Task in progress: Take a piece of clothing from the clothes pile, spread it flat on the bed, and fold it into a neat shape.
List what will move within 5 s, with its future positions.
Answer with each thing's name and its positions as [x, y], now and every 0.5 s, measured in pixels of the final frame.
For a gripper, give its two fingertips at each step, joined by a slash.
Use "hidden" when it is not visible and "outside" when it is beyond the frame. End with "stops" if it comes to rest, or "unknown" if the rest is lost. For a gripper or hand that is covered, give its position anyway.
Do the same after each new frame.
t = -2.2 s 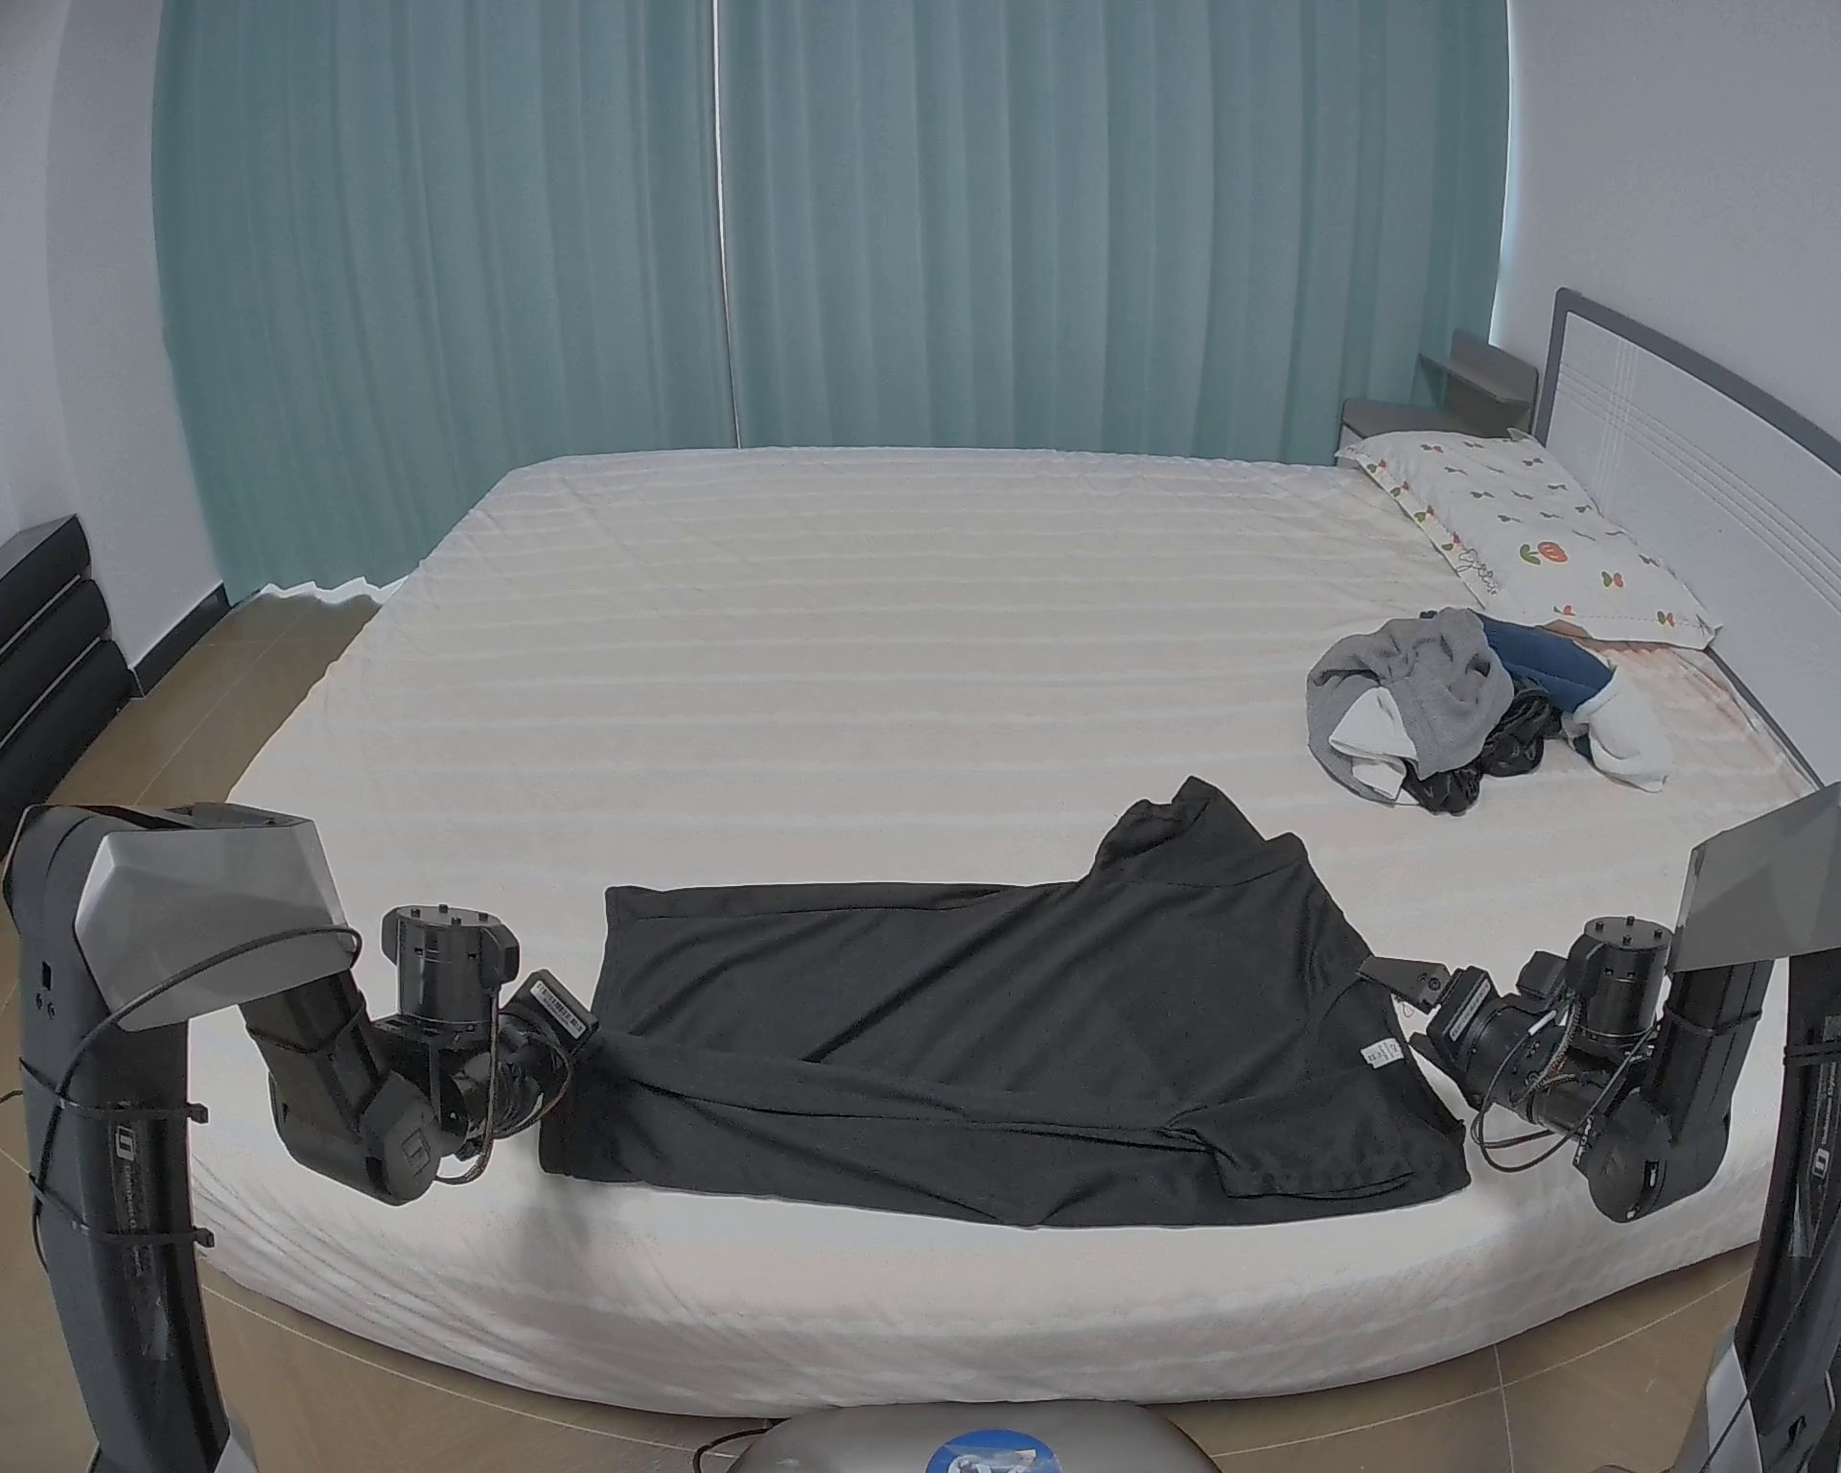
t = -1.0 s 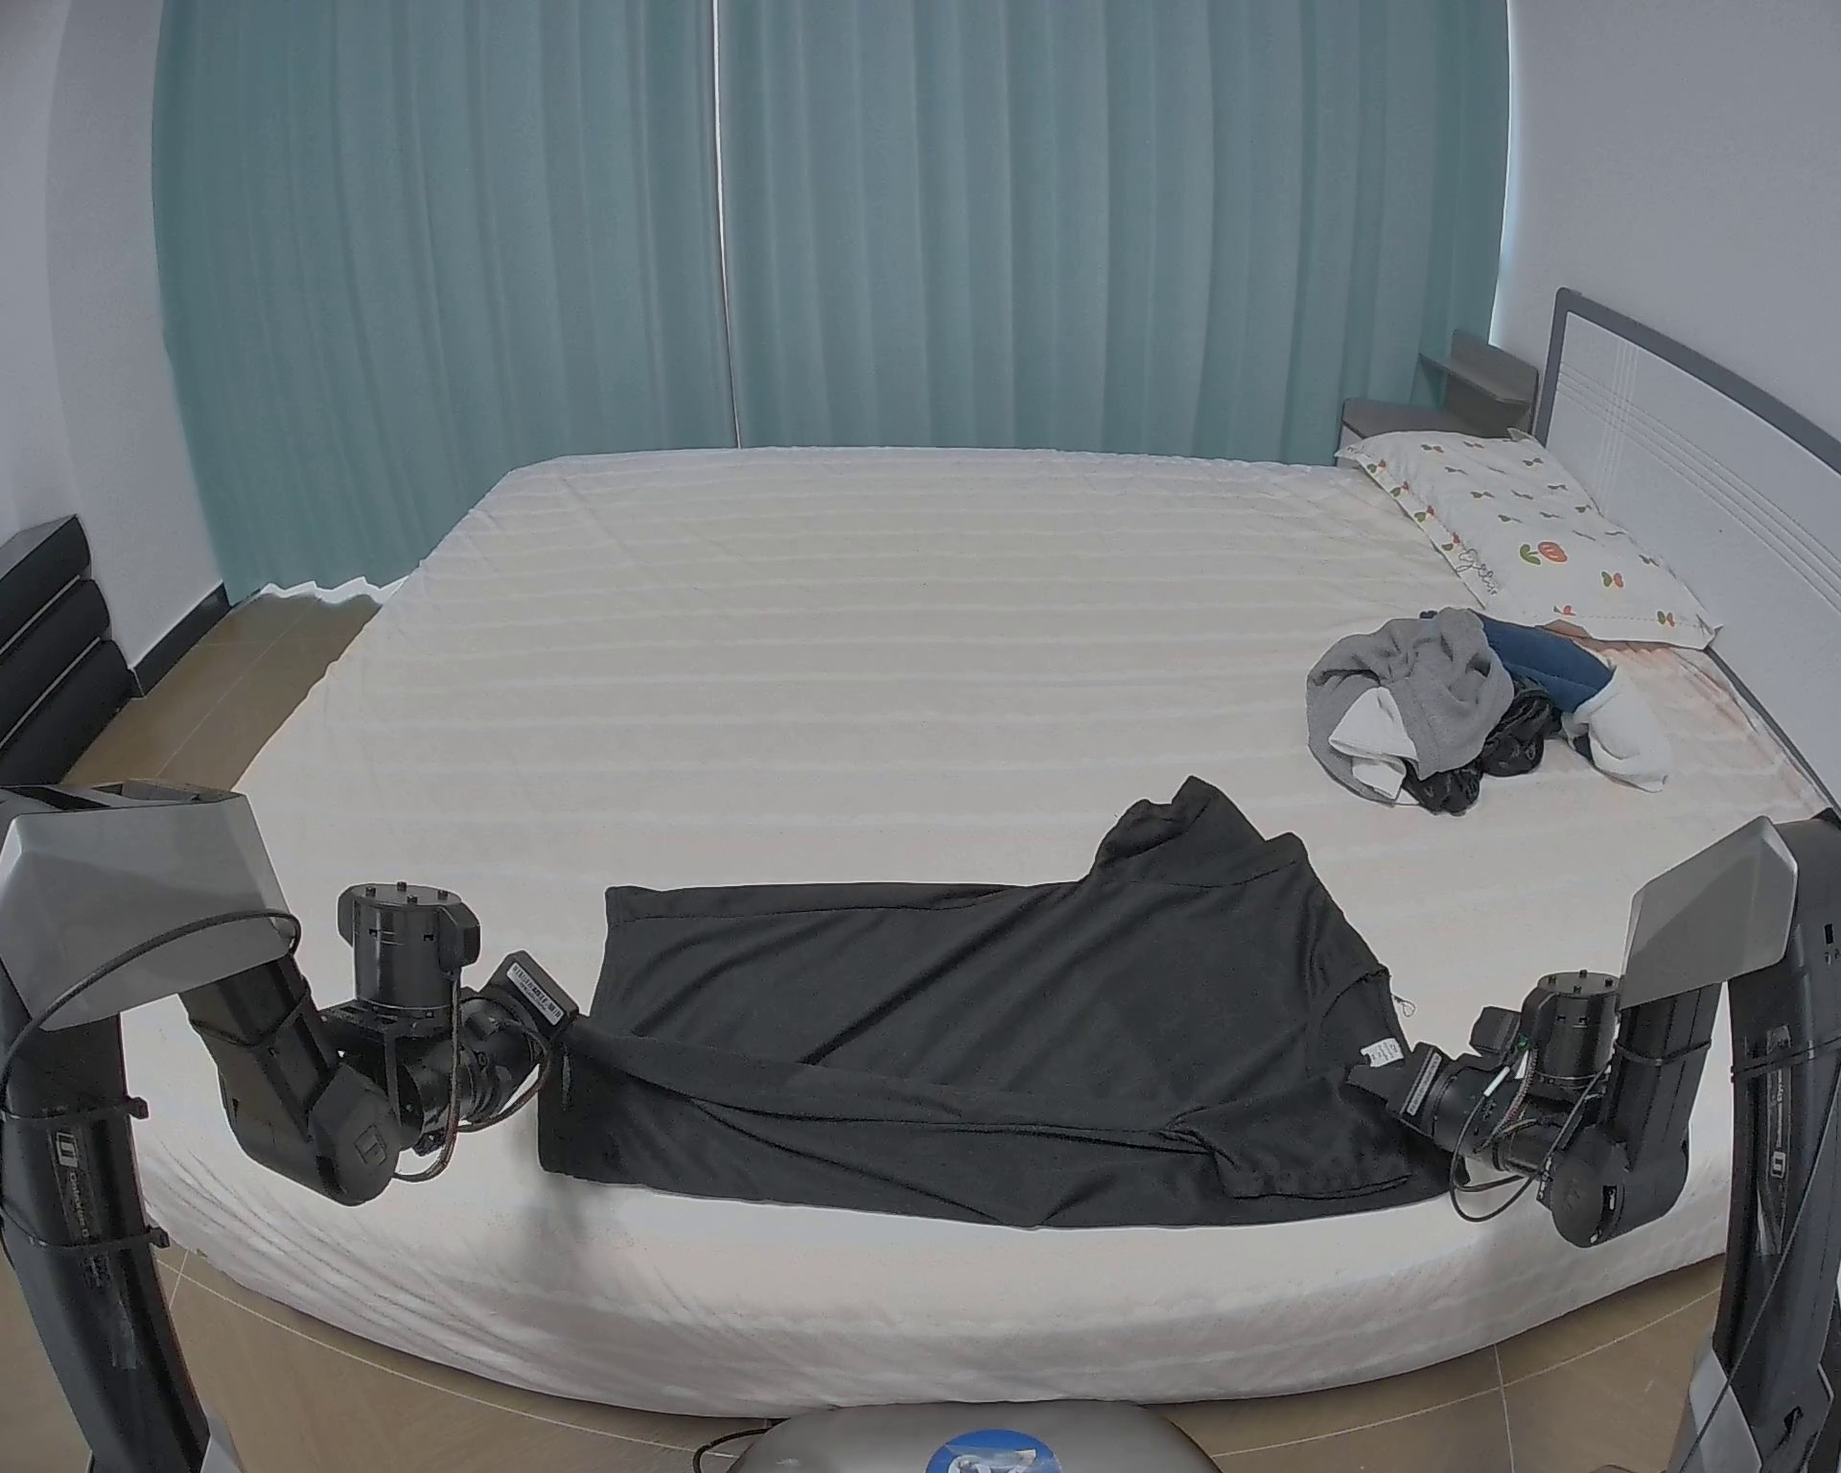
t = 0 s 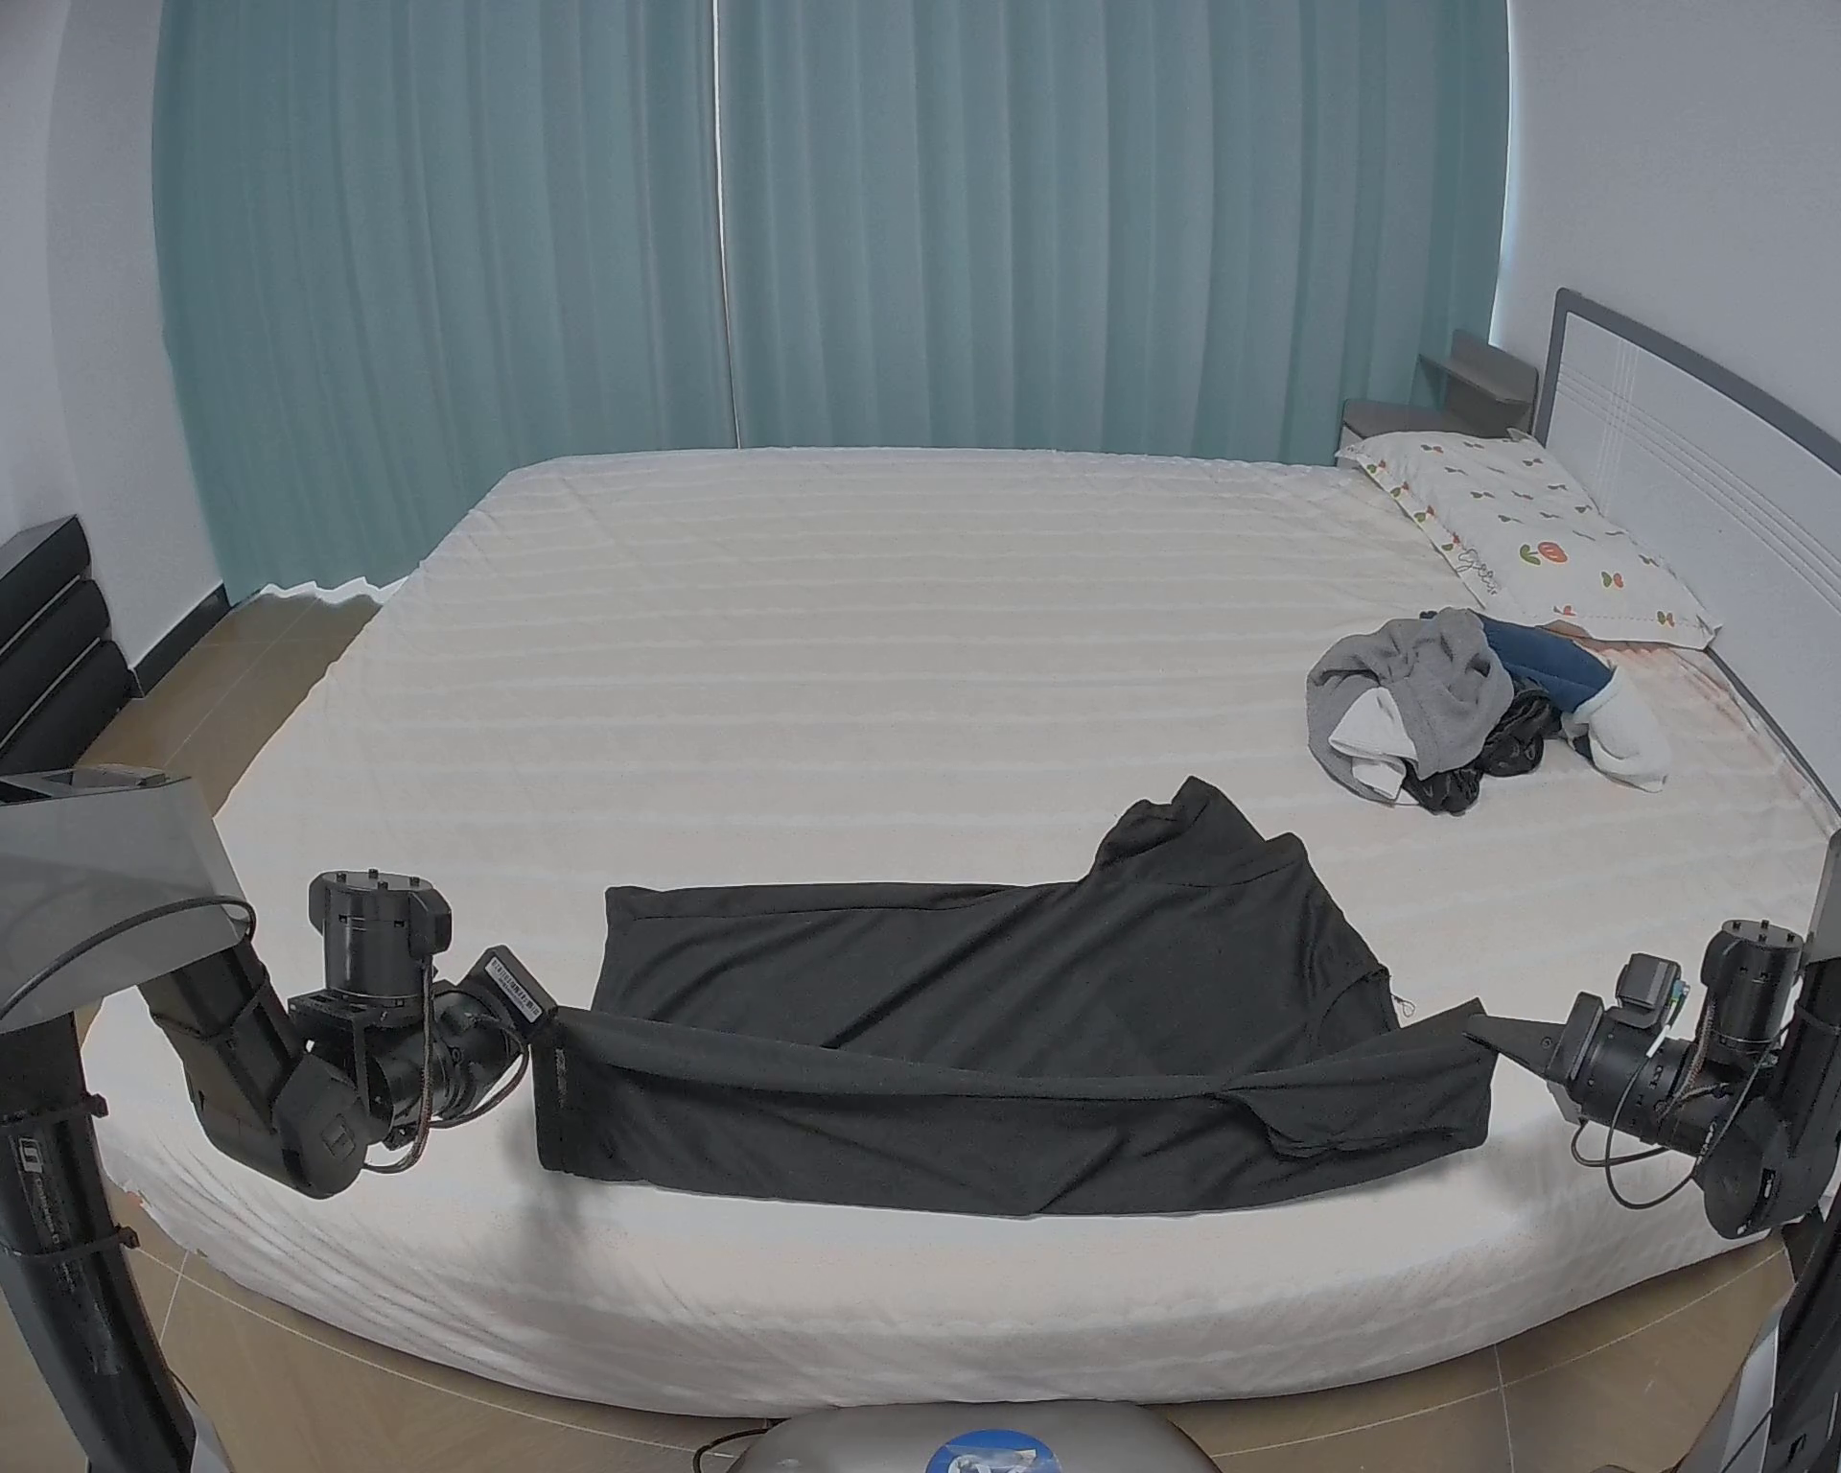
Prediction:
black T-shirt: [1036, 1039] [1036, 1036] [1037, 1044] [1039, 1053] [1039, 1070] [1037, 1091] [1032, 1120] [1033, 1120] [1032, 1098] [1027, 1081] [1025, 1077]
robot's left gripper: [536, 1006]/[541, 1001] [524, 1039]/[529, 1034] [503, 1062]/[509, 1058] [494, 1112]/[501, 1111] [478, 1165]/[486, 1164] [453, 1208]/[461, 1209] [430, 1254]/[437, 1256] [419, 1255]/[427, 1257] [465, 1159]/[473, 1159] [523, 1062]/[529, 1059] [541, 1080]/[547, 1076]
robot's right gripper: [1477, 1013]/[1479, 1015] [1515, 1004]/[1517, 1006] [1515, 1064]/[1517, 1064] [1518, 1127]/[1521, 1126] [1530, 1169]/[1534, 1168] [1543, 1207]/[1547, 1205] [1551, 1231]/[1554, 1228] [1556, 1229]/[1560, 1226] [1543, 1132]/[1546, 1132] [1488, 1062]/[1491, 1063] [1468, 1013]/[1471, 1016]

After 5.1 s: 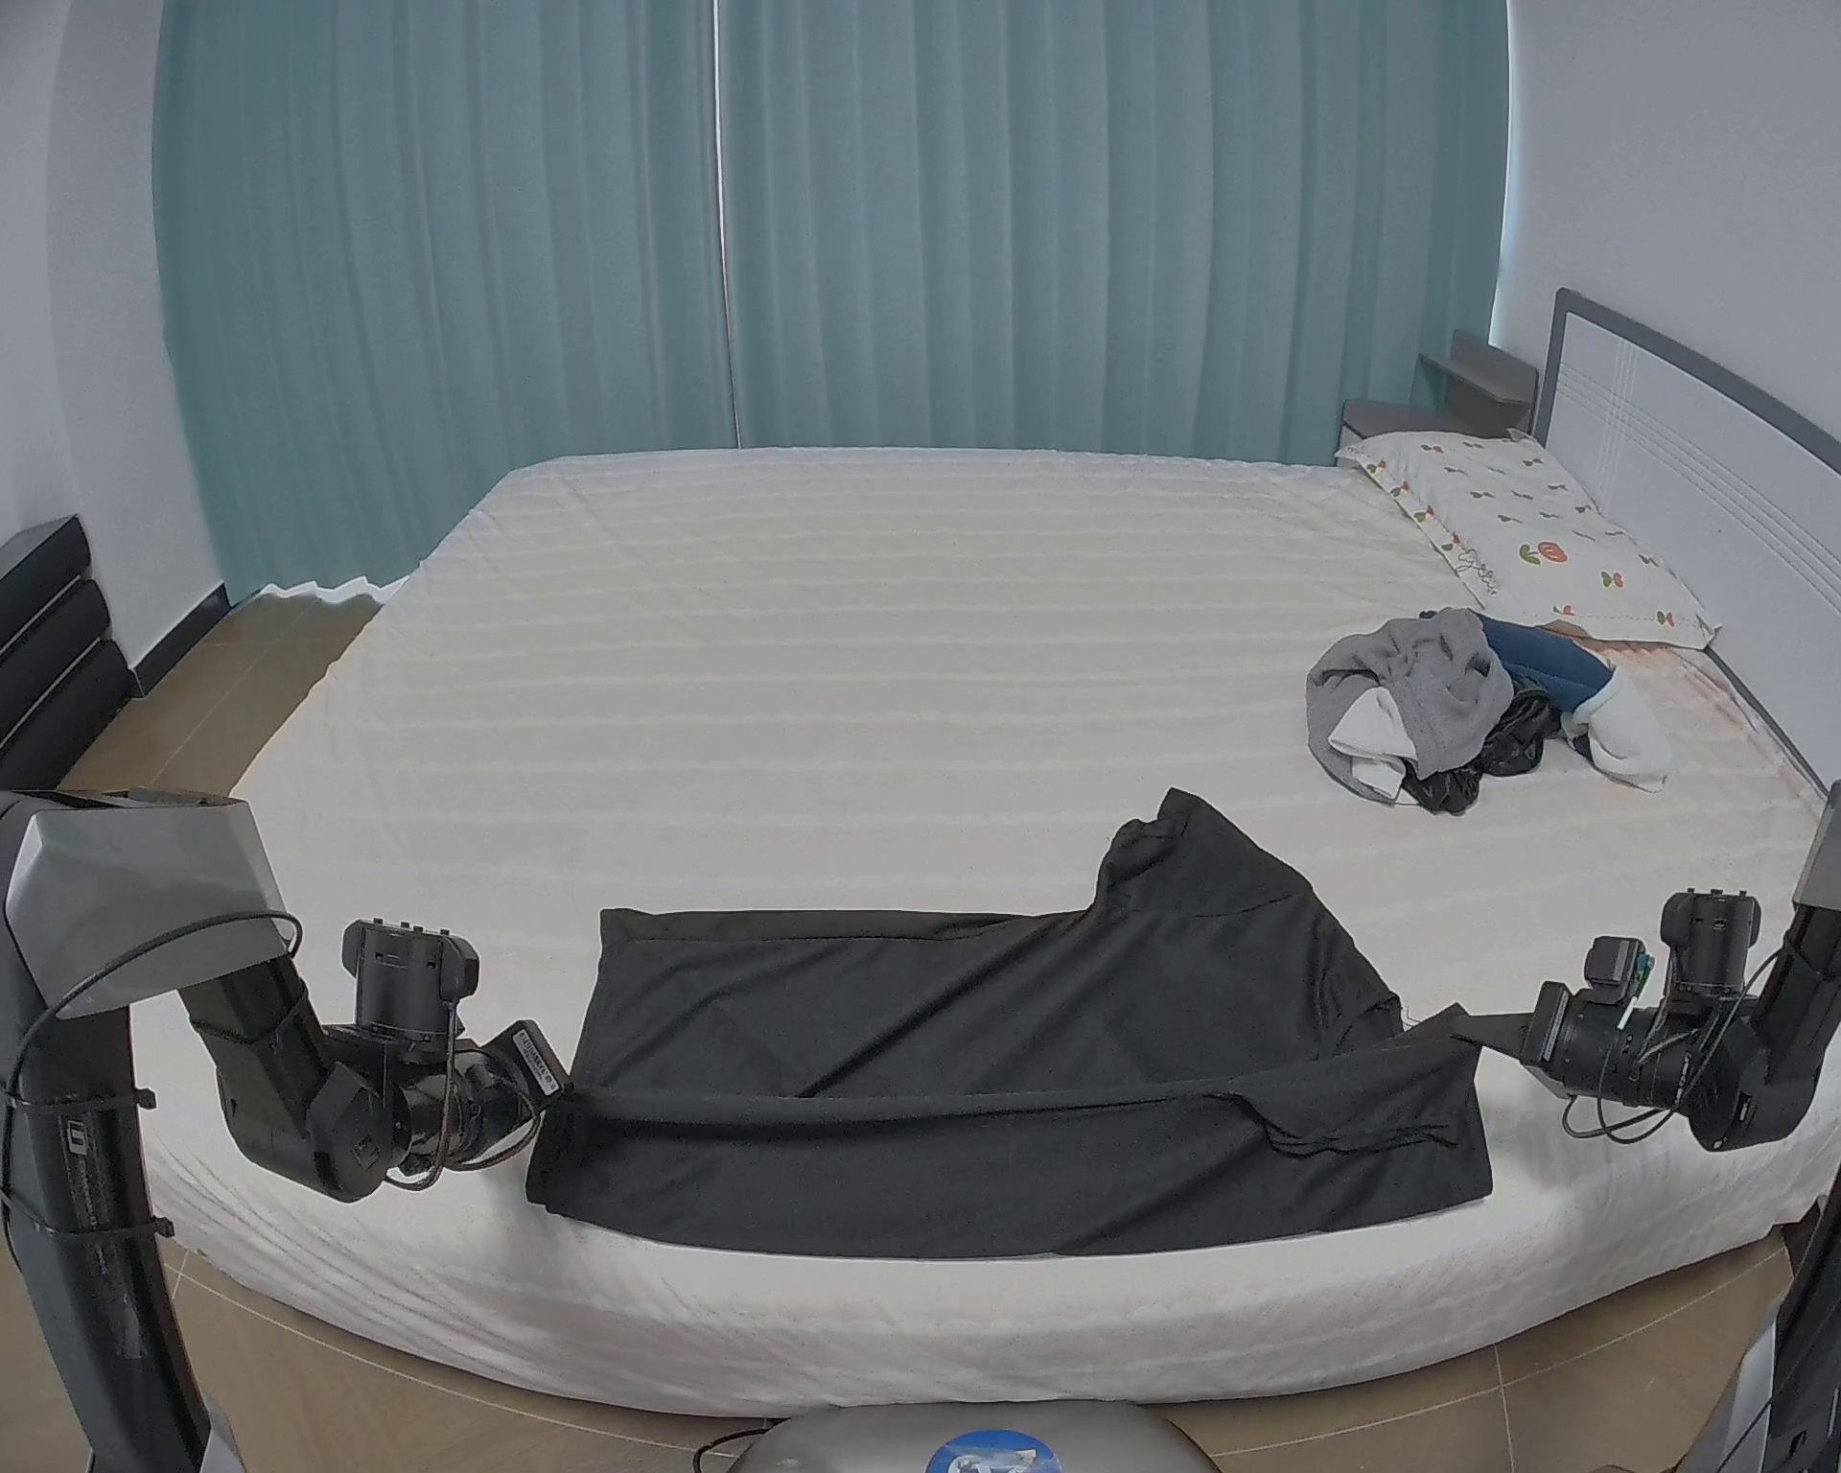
black T-shirt: [1024, 1076] [1024, 1073] [1024, 1073] [1024, 1073] [1024, 1073] [1024, 1073] [1024, 1063] [1024, 1023] stops
robot's left gripper: [544, 1081]/[550, 1077] [554, 1063]/[559, 1059] [559, 1064]/[575, 1049] [533, 1077]/[607, 992] [518, 1056]/[583, 961] [512, 1054]/[576, 958] stops
robot's right gripper: [1462, 1014]/[1464, 1016] [1439, 1038]/[1442, 1040] [1430, 1042]/[1434, 1044] [1415, 981]/[1465, 1034] [1342, 1054]/[1397, 1114] [1289, 1100]/[1356, 1158] [1298, 1098]/[1370, 1158] [1296, 1048]/[1362, 1120] [1282, 1018]/[1343, 1096] [1314, 1059]/[1317, 1063] [1328, 1062]/[1332, 1066]

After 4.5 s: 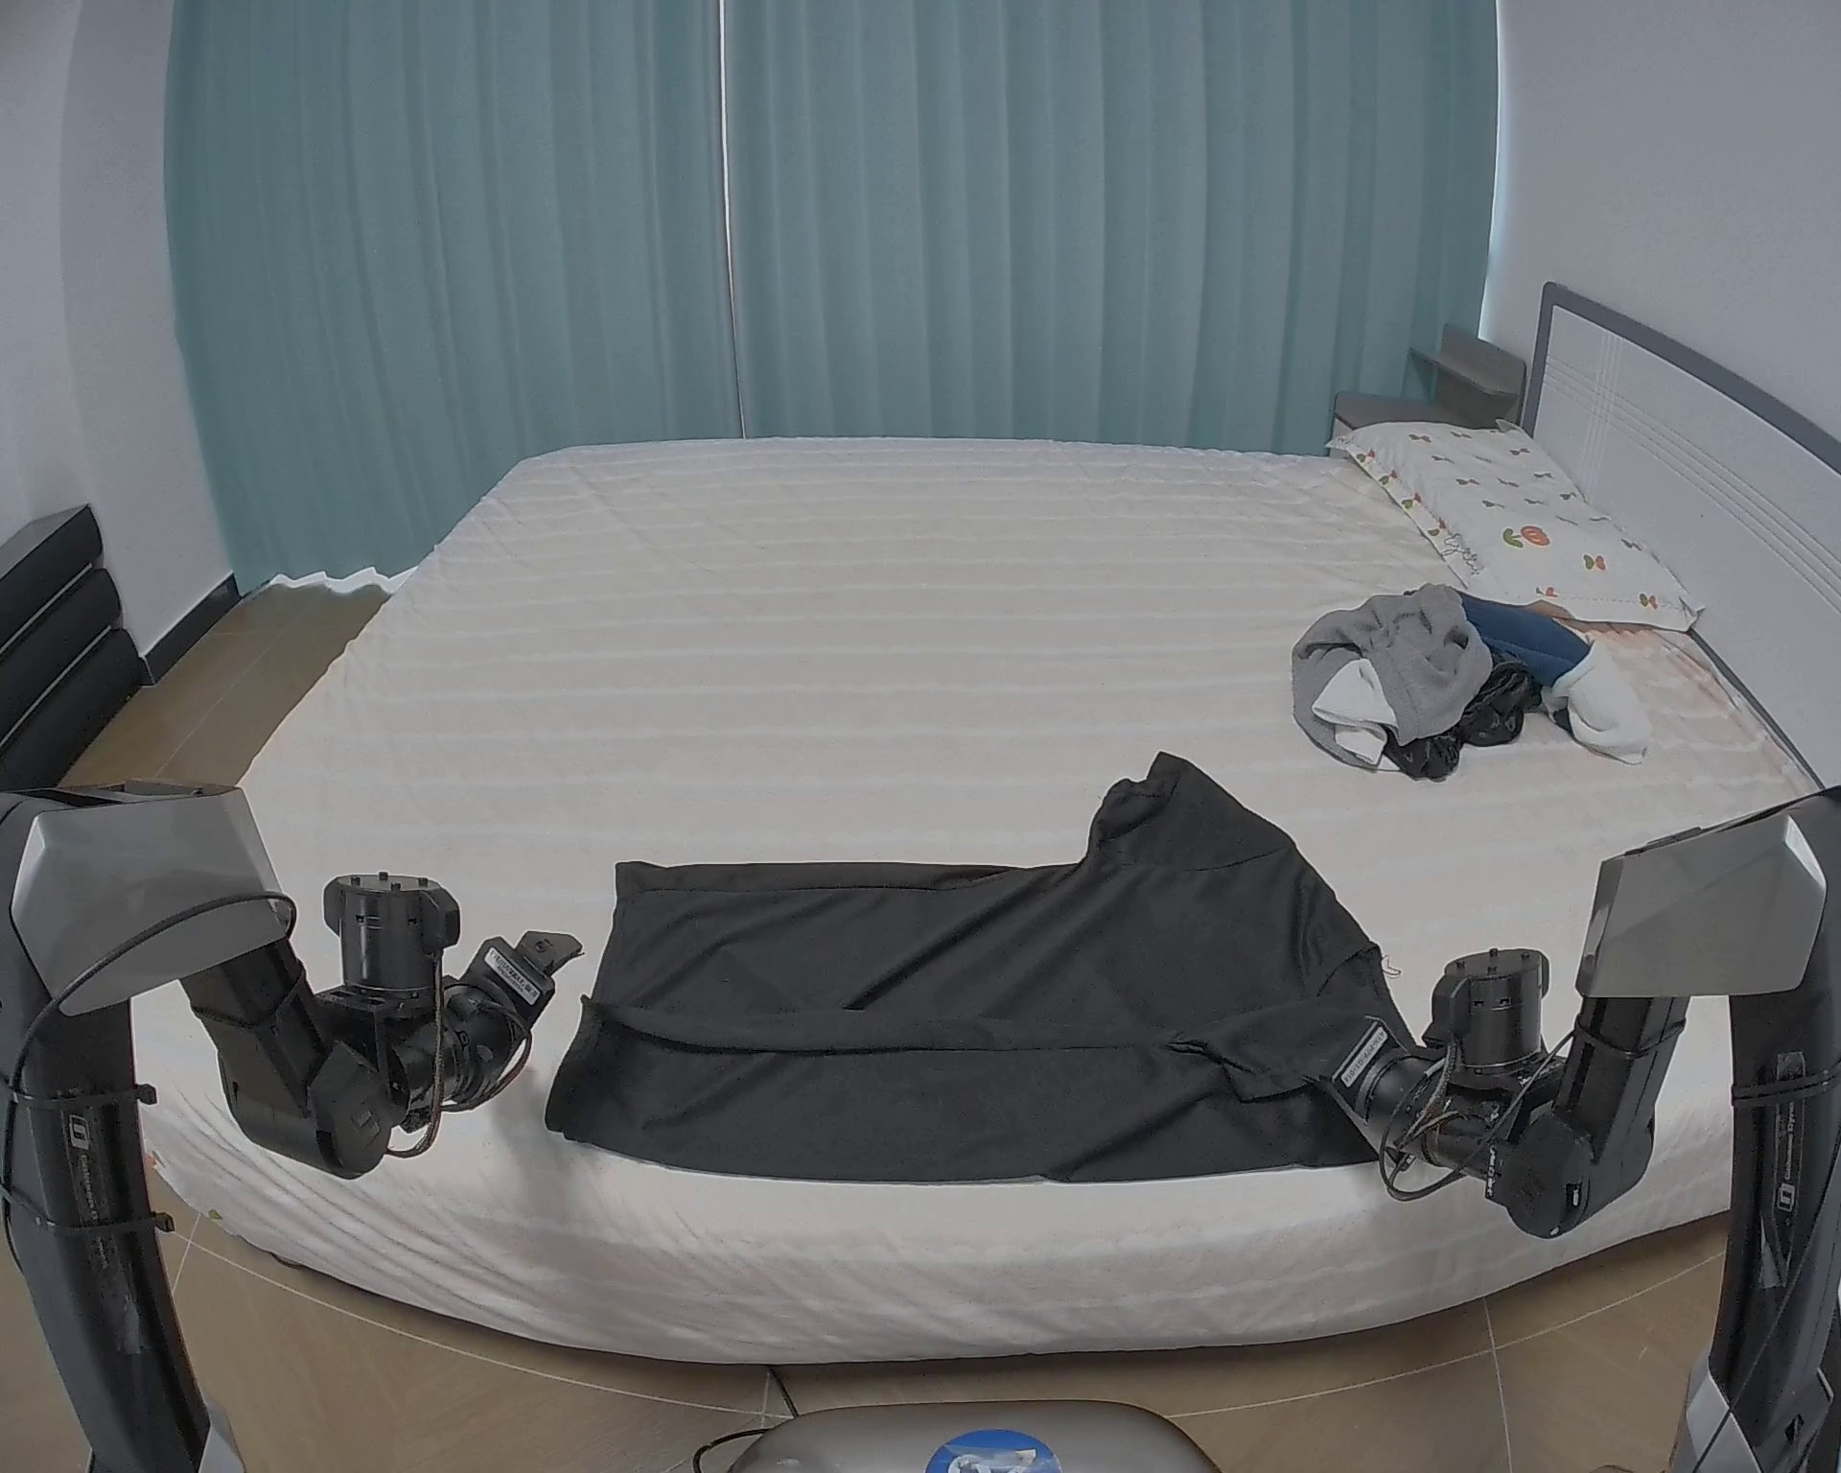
robot's right gripper: [1314, 1058]/[1317, 1062] [1329, 1064]/[1333, 1068] [1341, 1089]/[1344, 1093] [1313, 1074]/[1392, 1140] [1382, 977]/[1441, 1057] [1359, 986]/[1414, 1058] [1380, 1031]/[1383, 1035] [1391, 1002]/[1409, 1029] [1356, 979]/[1406, 1050] [1380, 1025]/[1383, 1029] [1406, 1009]/[1409, 1013]

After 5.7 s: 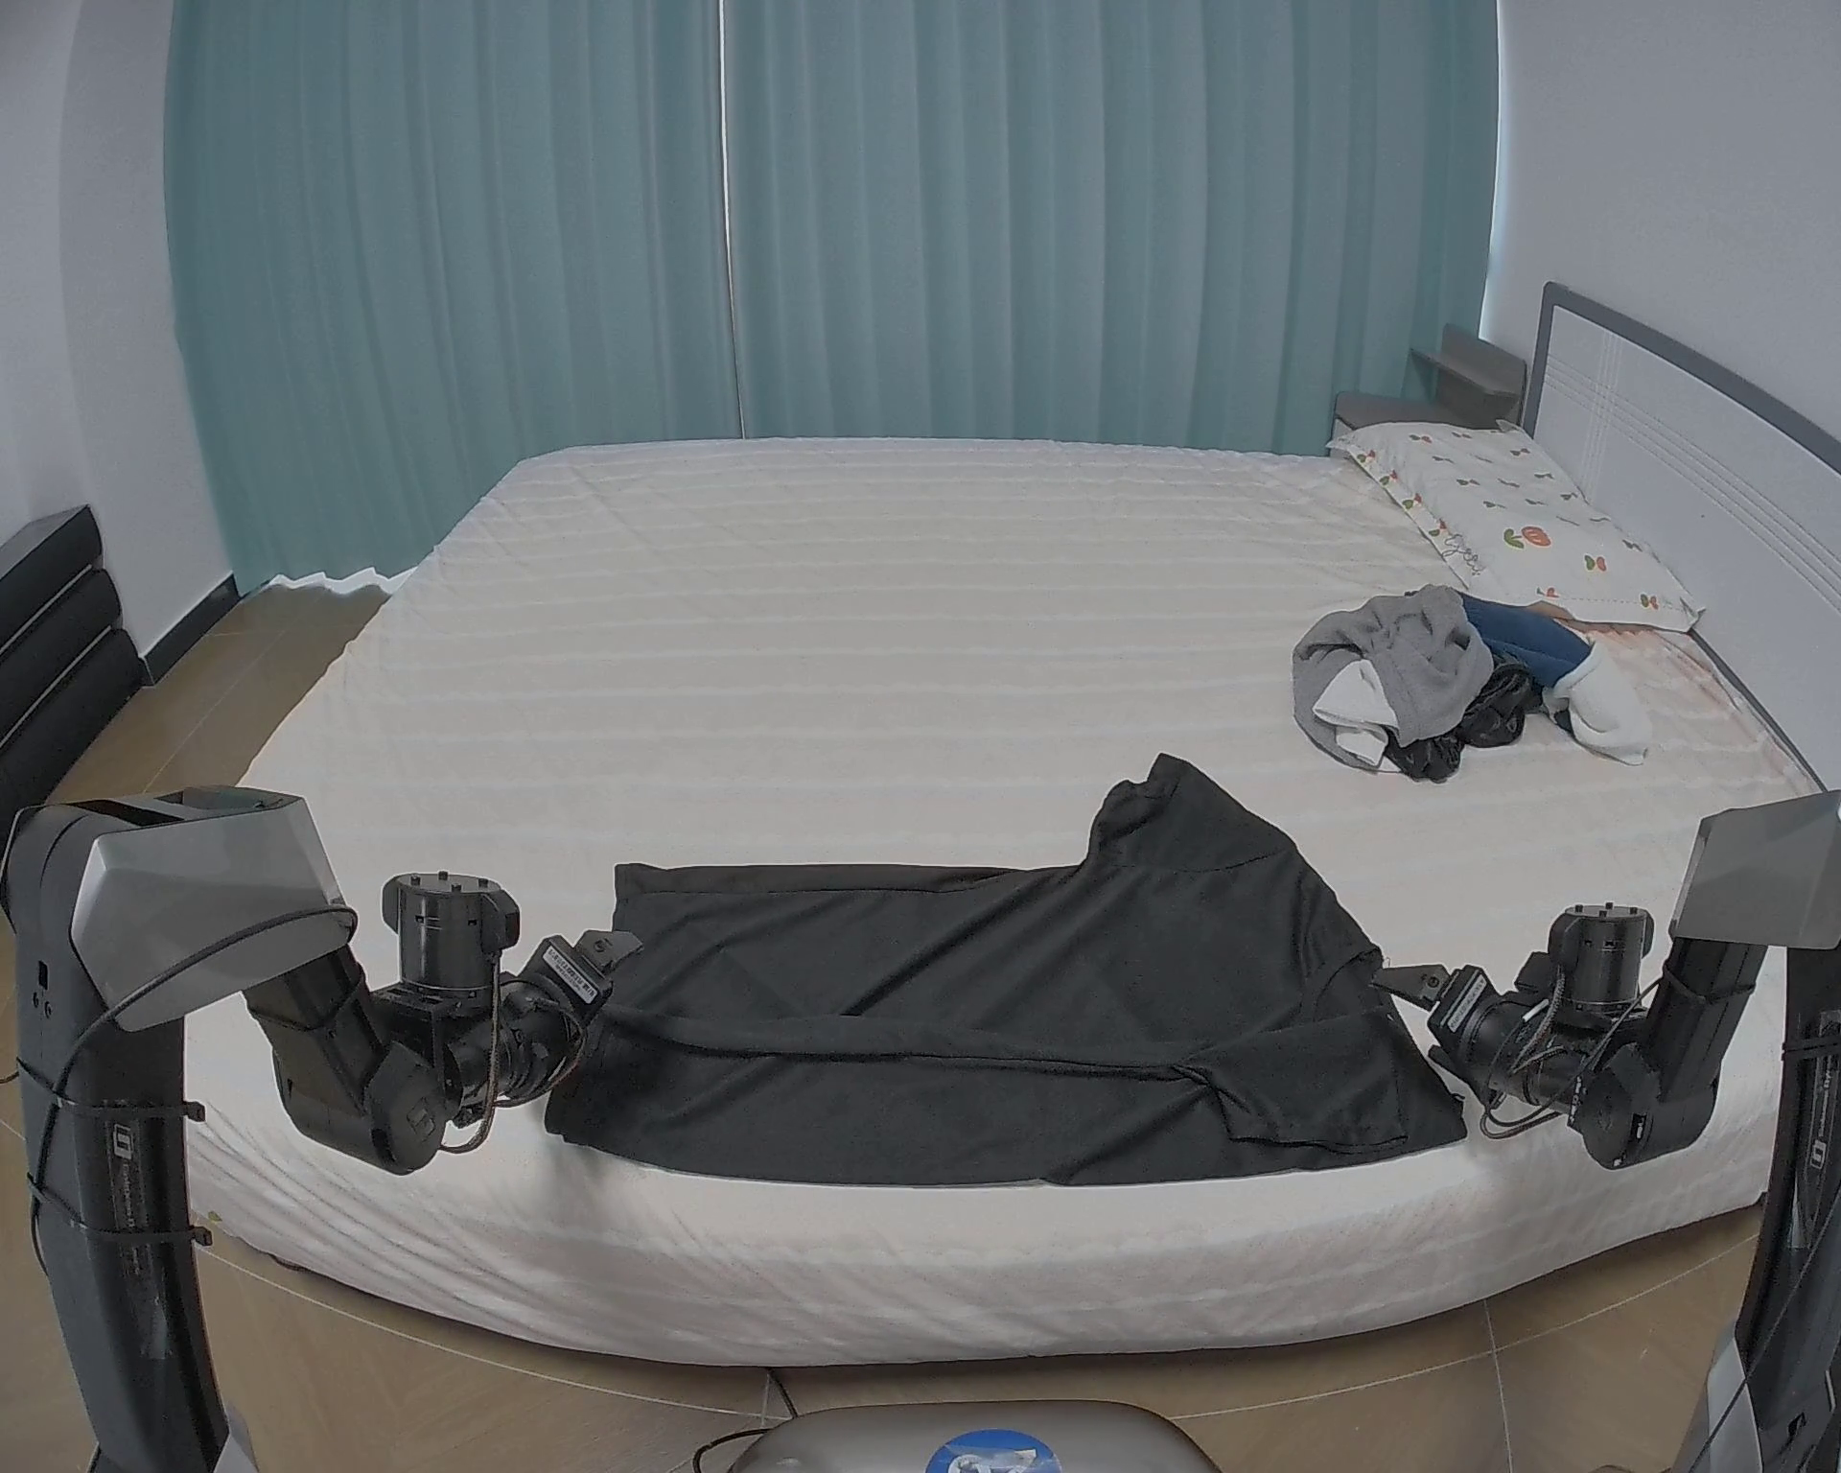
black T-shirt: [1024, 1013] [1024, 1013] [1024, 1023] [1026, 1073] [1027, 1096] stops
robot's left gripper: [567, 1034]/[634, 943] [549, 1008]/[605, 909] [550, 1007]/[607, 903] [587, 1061]/[653, 960] [619, 1124]/[701, 1036] [657, 1150]/[752, 1081] [637, 1083]/[718, 997] [587, 1068]/[659, 977] [544, 1103]/[623, 1031] [533, 1148]/[623, 1101] [559, 1160]/[594, 1144]
robot's right gripper: [1386, 968]/[1438, 1039] [1417, 938]/[1467, 1014] [1430, 923]/[1476, 1006] [1419, 934]/[1467, 1015] [1413, 942]/[1463, 1023] [1403, 954]/[1453, 1033] stops

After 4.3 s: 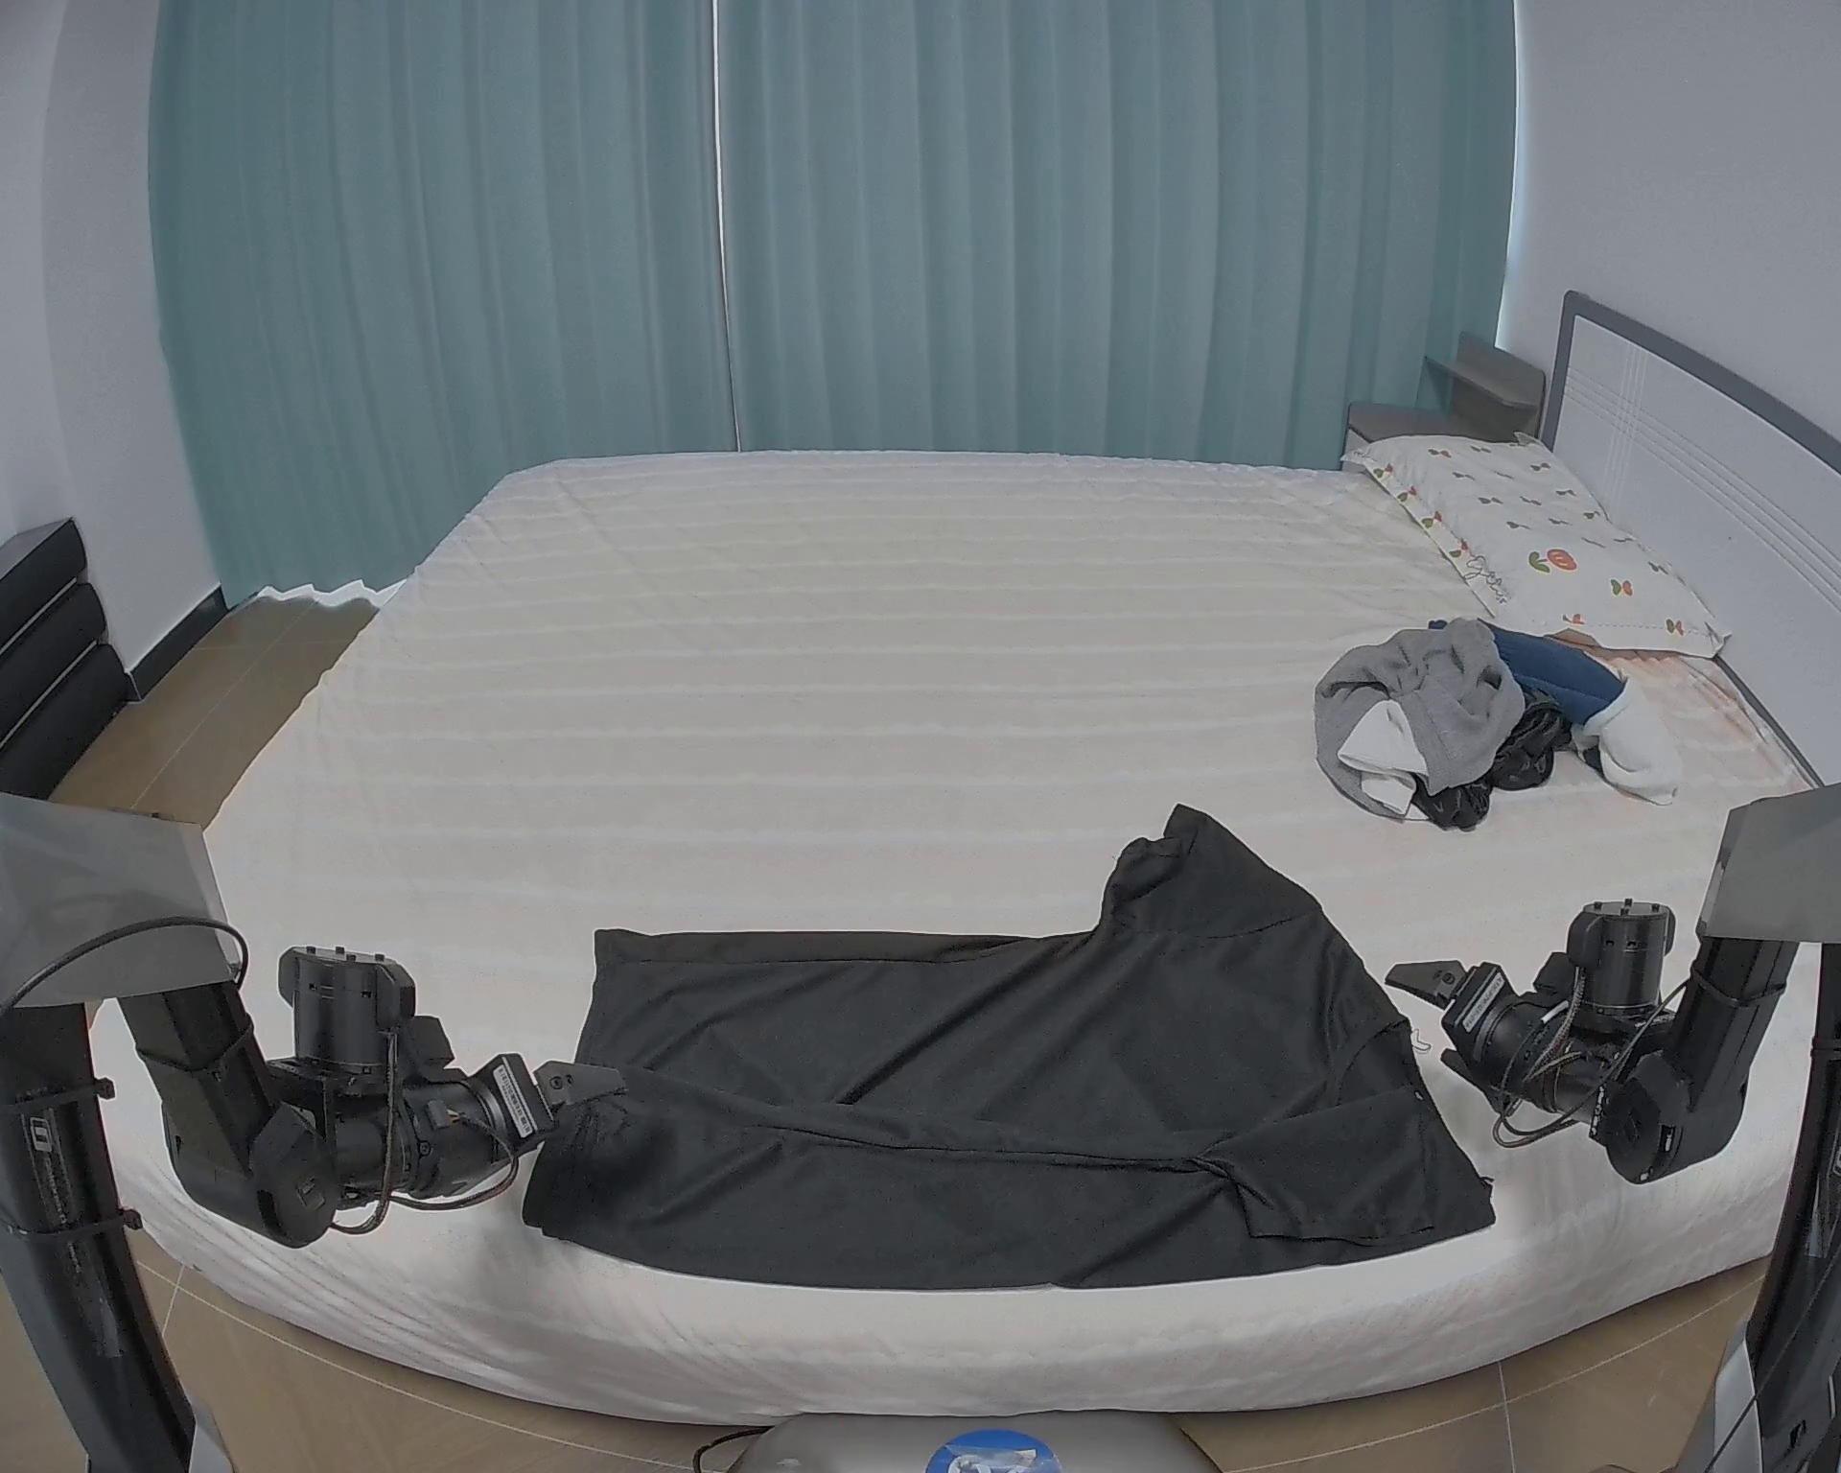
robot's left gripper: [534, 1137]/[620, 1080] [542, 1162]/[633, 1119] [538, 1181]/[543, 1180] [510, 1211]/[517, 1210] [477, 1207]/[550, 1197] [522, 1107]/[608, 1037] [575, 1119]/[663, 1058] [595, 1108]/[605, 1102] [564, 1107]/[569, 1104] [561, 1112]/[620, 1075] [570, 1132]/[664, 1079]

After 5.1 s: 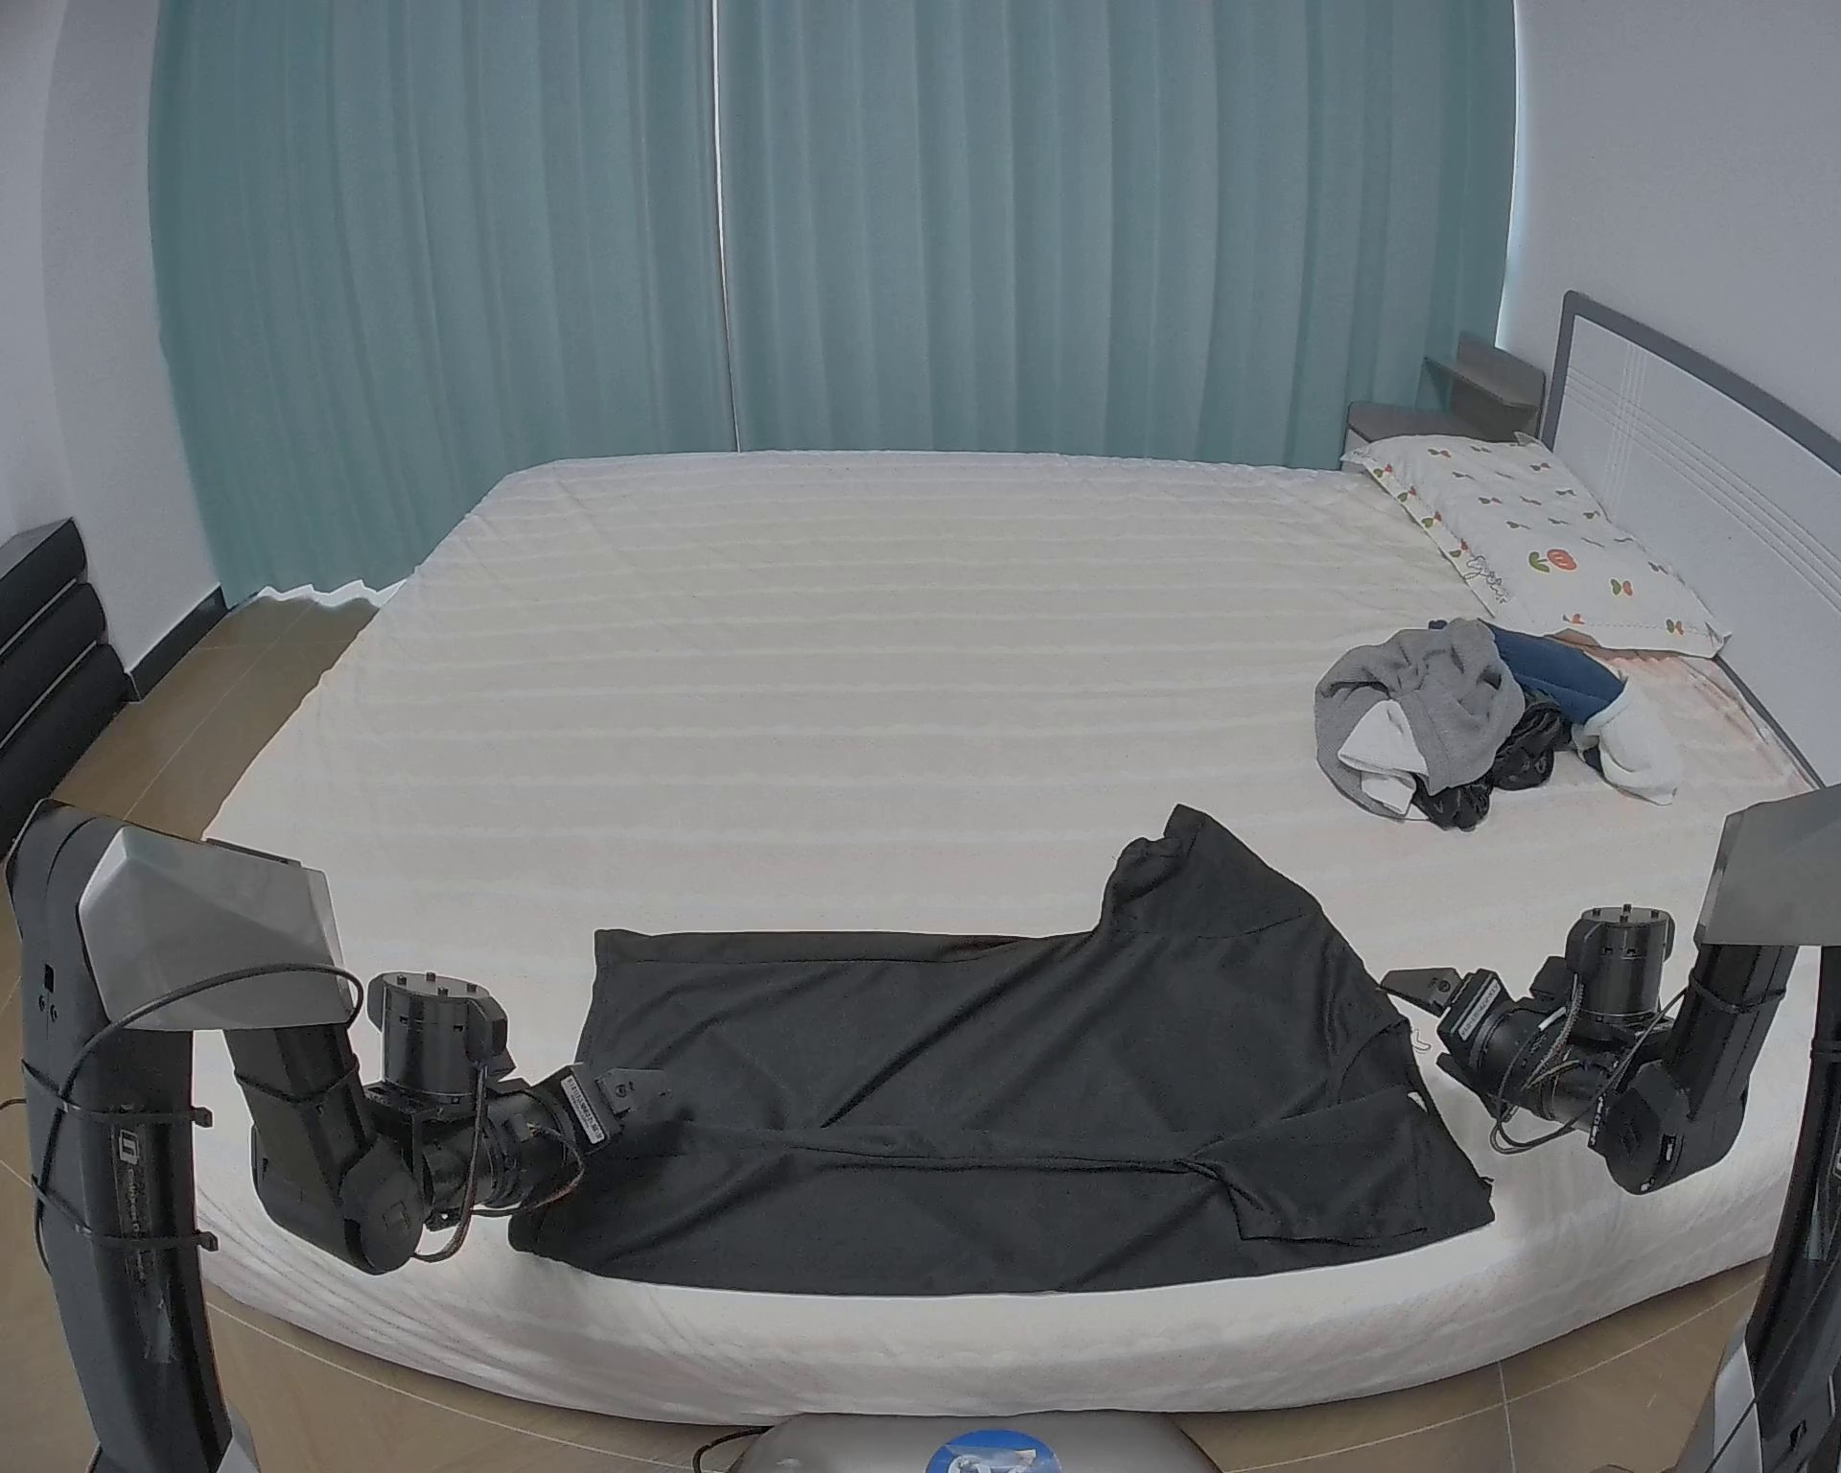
black T-shirt: [1024, 1102] [1024, 1102] [1024, 1102] [1024, 1102] [1024, 1102] [1024, 1102] [1024, 1102] [1024, 1102] [1022, 1106] [1009, 1126] [997, 1146]
robot's left gripper: [572, 1132]/[663, 1080] [577, 1116]/[582, 1113] [553, 1098]/[559, 1095] [546, 1099]/[551, 1096] [547, 1102]/[553, 1099] [548, 1103]/[554, 1100] [554, 1112]/[559, 1109] [532, 1128]/[589, 1097] [506, 1105]/[594, 1041] [508, 1082]/[591, 1011] [495, 1058]/[573, 981]
robot's right gripper: [1391, 970]/[1444, 1047] [1391, 972]/[1445, 1048] [1389, 980]/[1444, 1053] [1358, 1025]/[1423, 1078] [1348, 1073]/[1419, 1110] [1390, 1103]/[1394, 1105] [1406, 1059]/[1411, 1061] [1375, 1043]/[1427, 1075] [1421, 930]/[1455, 1018] [1411, 929]/[1453, 1010] [1398, 984]/[1449, 1054]

